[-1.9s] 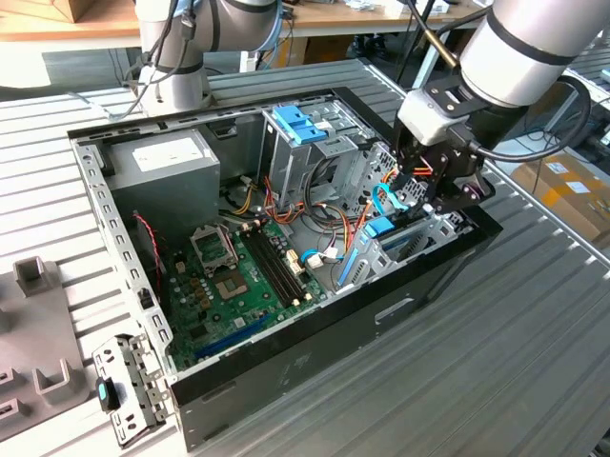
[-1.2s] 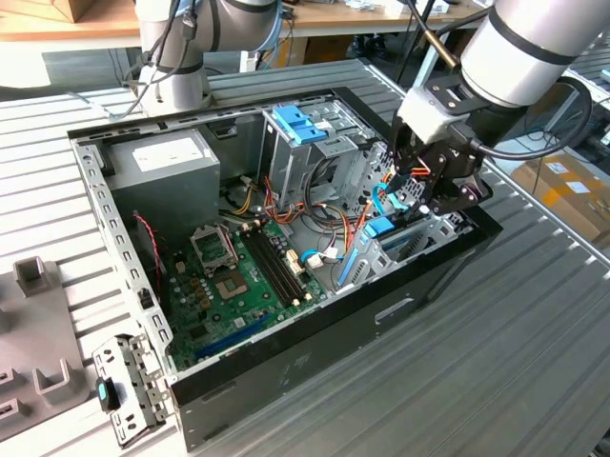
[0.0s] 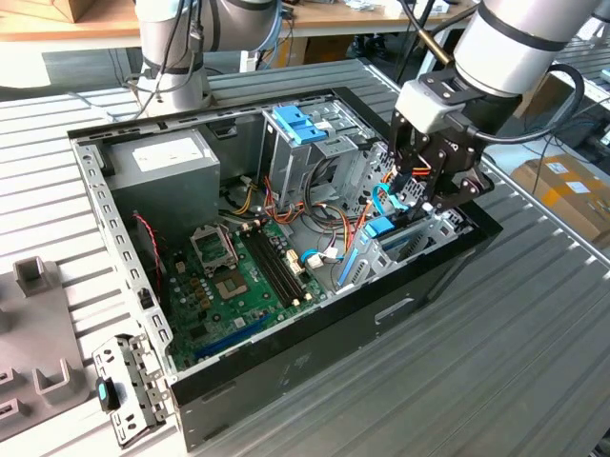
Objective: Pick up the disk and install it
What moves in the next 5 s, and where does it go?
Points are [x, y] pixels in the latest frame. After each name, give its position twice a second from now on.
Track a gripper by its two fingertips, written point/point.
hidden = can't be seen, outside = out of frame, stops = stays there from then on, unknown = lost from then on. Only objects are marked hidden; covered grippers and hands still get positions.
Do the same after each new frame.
gripper: [396, 192]/[414, 214] [397, 188]/[416, 209] [400, 187]/[419, 208] stops

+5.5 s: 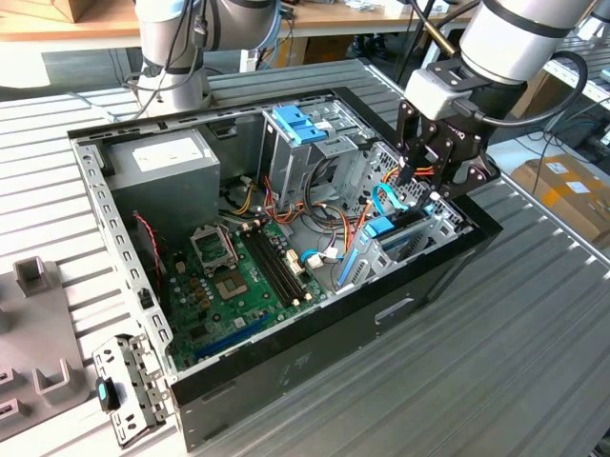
gripper: [404, 183]/[423, 203] [404, 183]/[423, 203] [405, 182]/[424, 203] [406, 182]/[426, 202] [409, 181]/[428, 201] [410, 180]/[430, 200] [409, 181]/[431, 199] [411, 180]/[434, 197] [414, 179]/[438, 195] stops

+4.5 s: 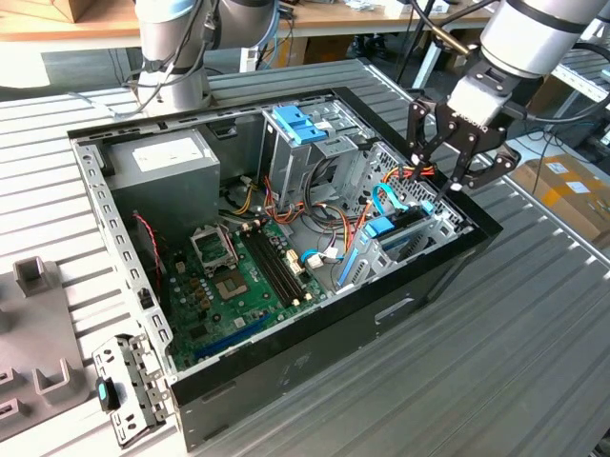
gripper: [416, 178]/[440, 194] [417, 177]/[441, 193] [421, 175]/[445, 190] [424, 173]/[448, 188] [424, 173]/[449, 187] [424, 173]/[450, 186] [427, 172]/[452, 184] [426, 171]/[451, 182] [428, 169]/[454, 180] stops

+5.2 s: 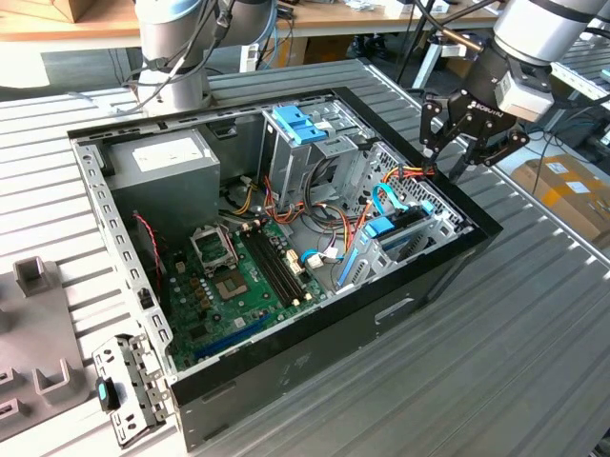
gripper: [426, 168]/[452, 176] [426, 168]/[451, 176] [426, 167]/[451, 176] [429, 169]/[447, 175] [430, 170]/[446, 175] [430, 168]/[446, 173] [430, 167]/[445, 172] [428, 164]/[443, 170] [428, 164]/[443, 170] [431, 166]/[441, 169] [434, 166]/[438, 168]

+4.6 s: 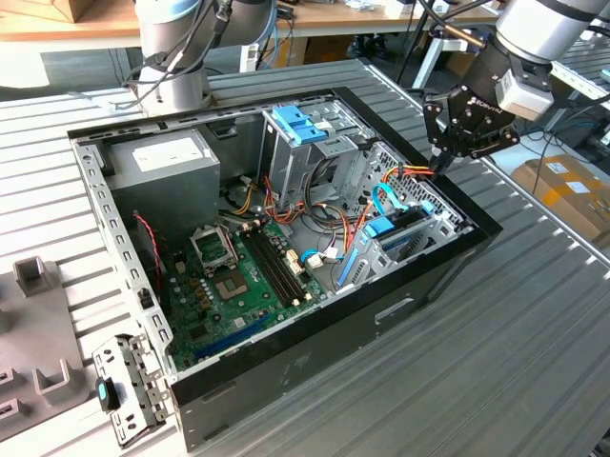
multicolored SATA power cable: [389, 173] [389, 173] [390, 172] [391, 170] [386, 171] [382, 172] stops
gripper: [433, 166]/[439, 168] [434, 166]/[438, 168] [434, 166]/[438, 168] [436, 163]/[441, 164] [437, 161]/[441, 163] [427, 164]/[432, 166] [419, 167]/[424, 169] stops

